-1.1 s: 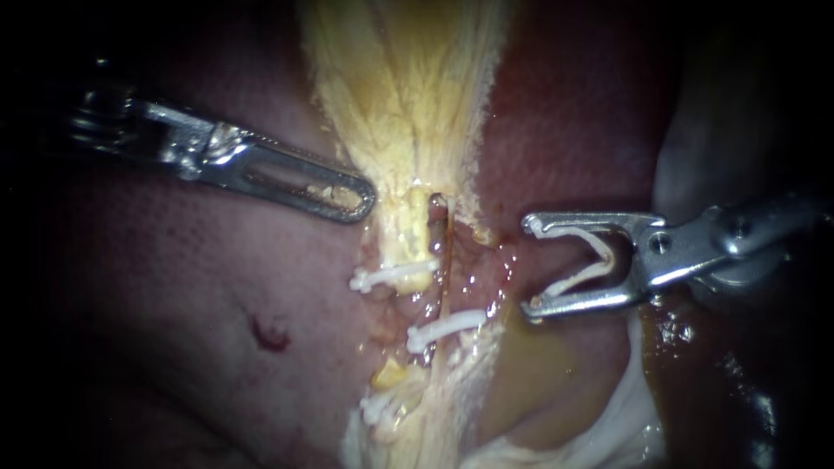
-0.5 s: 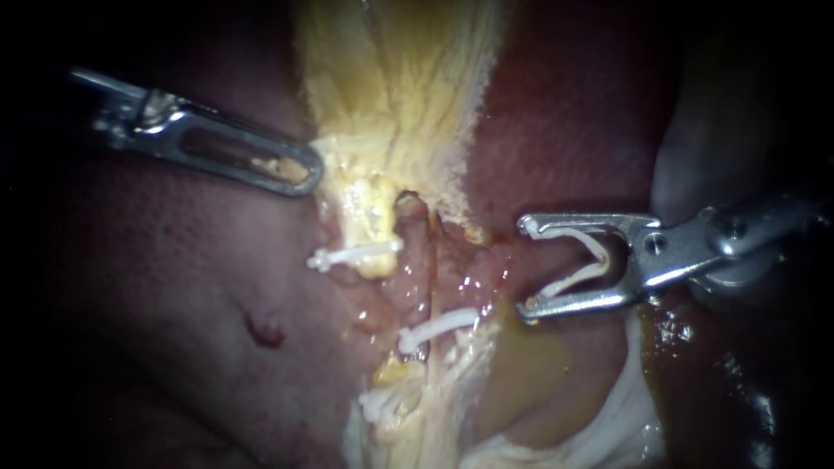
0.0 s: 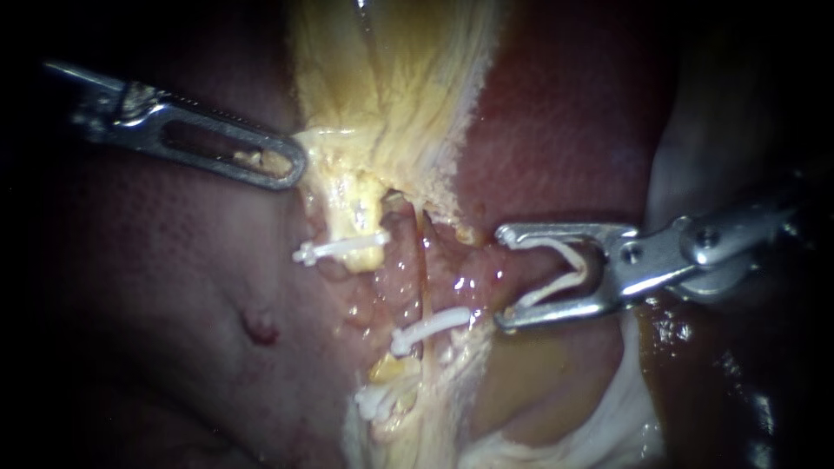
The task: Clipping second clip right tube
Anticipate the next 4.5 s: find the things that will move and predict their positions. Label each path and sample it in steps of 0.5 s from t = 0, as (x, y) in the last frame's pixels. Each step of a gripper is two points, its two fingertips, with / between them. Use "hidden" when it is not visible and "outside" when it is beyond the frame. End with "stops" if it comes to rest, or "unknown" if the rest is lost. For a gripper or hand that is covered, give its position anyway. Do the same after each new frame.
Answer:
white surgical clip: (546, 275) (490, 301) (456, 300) (448, 322) (439, 344) (435, 358) (438, 357) (440, 354) (439, 345) (437, 332)
right gripper: (498, 234)/(498, 323) (450, 266)/(443, 343) (429, 271)/(410, 339) (411, 293)/(405, 363) (393, 315)/(399, 387) (383, 330)/(397, 402) (387, 332)/(399, 398) (389, 336)/(399, 390) (387, 346)/(391, 368) (383, 336)/(387, 350)

